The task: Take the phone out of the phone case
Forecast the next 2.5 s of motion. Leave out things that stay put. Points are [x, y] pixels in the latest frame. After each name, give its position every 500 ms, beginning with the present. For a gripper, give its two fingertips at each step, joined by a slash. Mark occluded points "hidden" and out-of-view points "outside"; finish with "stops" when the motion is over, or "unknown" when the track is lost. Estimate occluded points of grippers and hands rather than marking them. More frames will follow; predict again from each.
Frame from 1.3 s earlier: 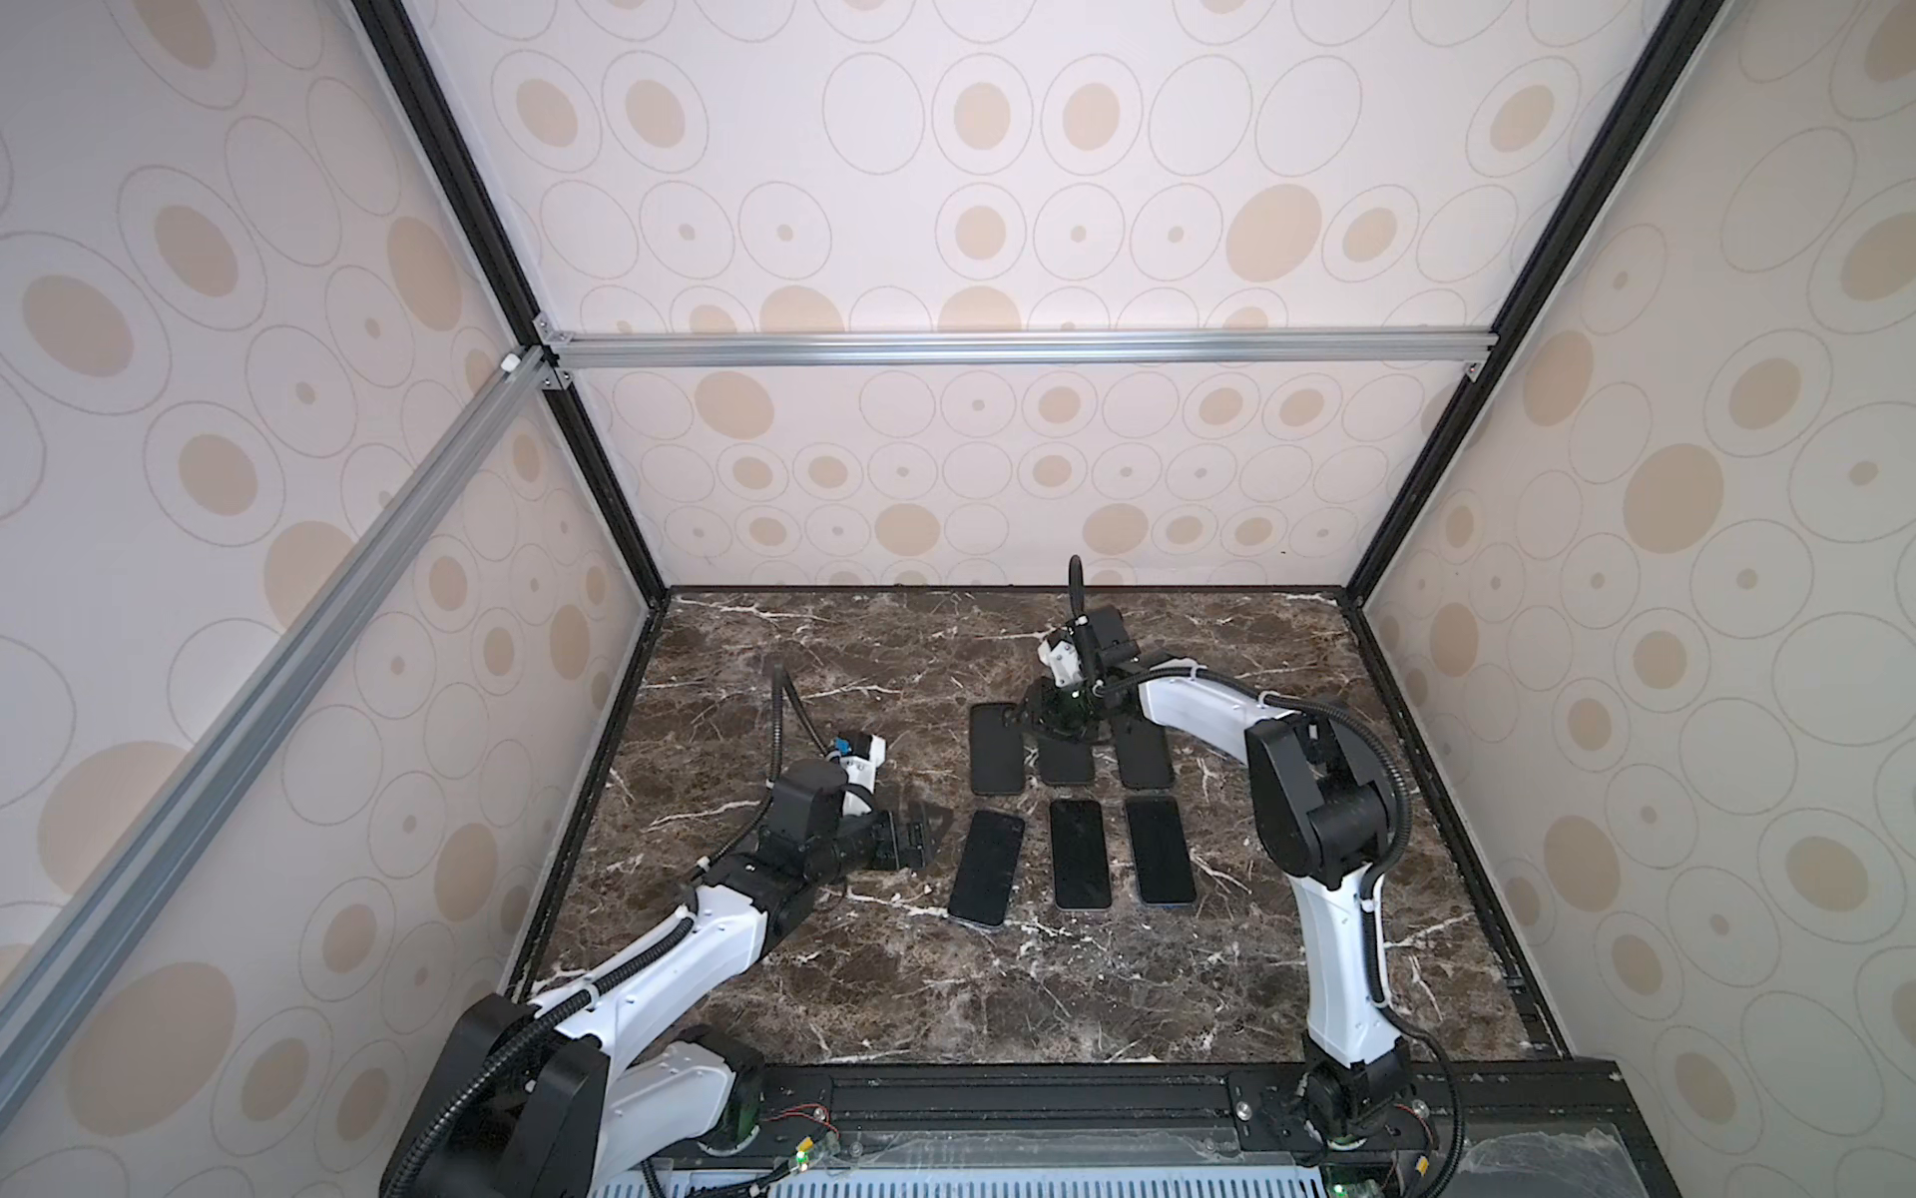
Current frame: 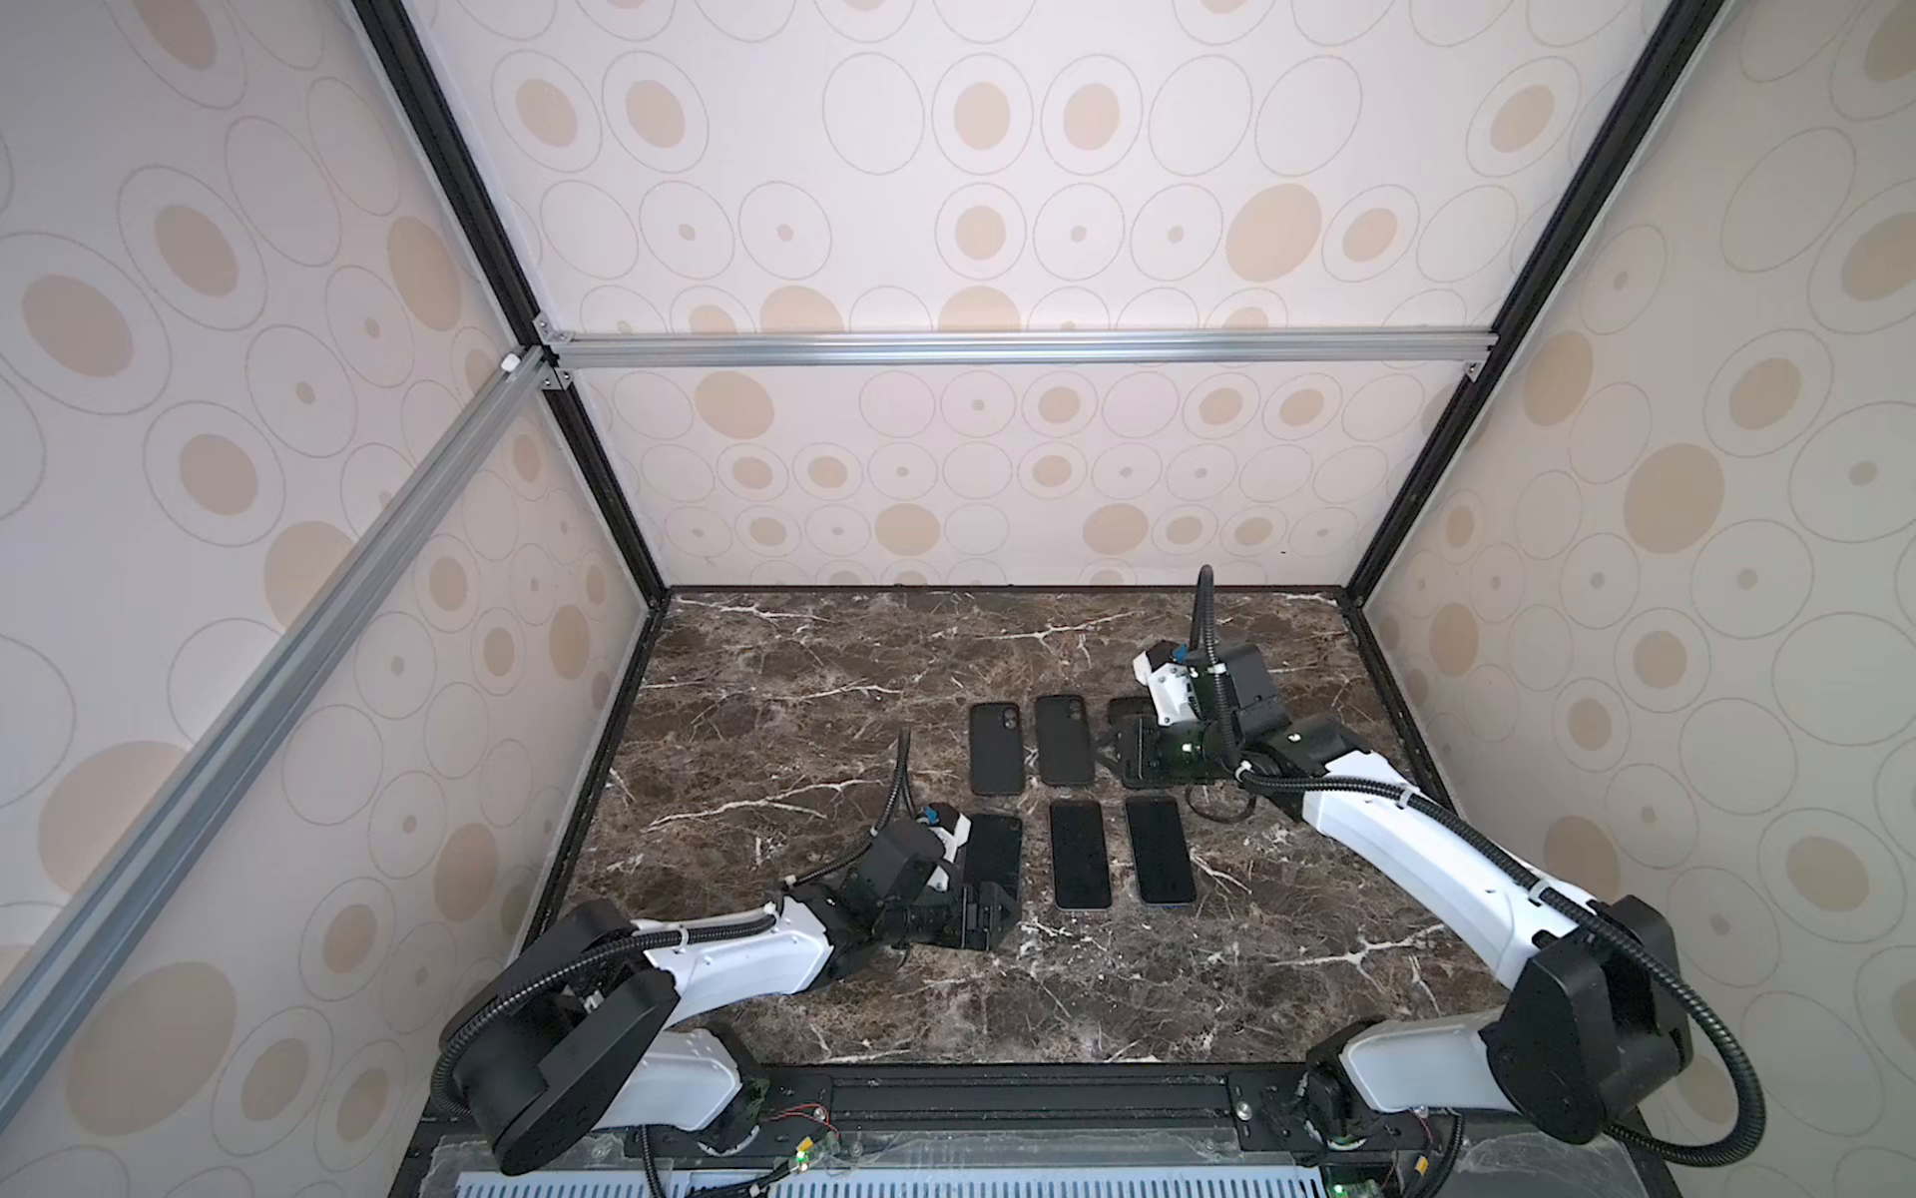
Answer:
robot's left gripper: [969, 913]/[1024, 916] [964, 906]/[1023, 909] [854, 744]/[929, 742] [708, 801]/[787, 786] [708, 766]/[785, 756] [712, 746]/[787, 735]
robot's right gripper: [1095, 749]/[1118, 751] [1115, 756]/[1139, 758] [1187, 746]/[1262, 749] [1233, 766]/[1308, 769] [1219, 763]/[1290, 765] [1217, 749]/[1288, 751]

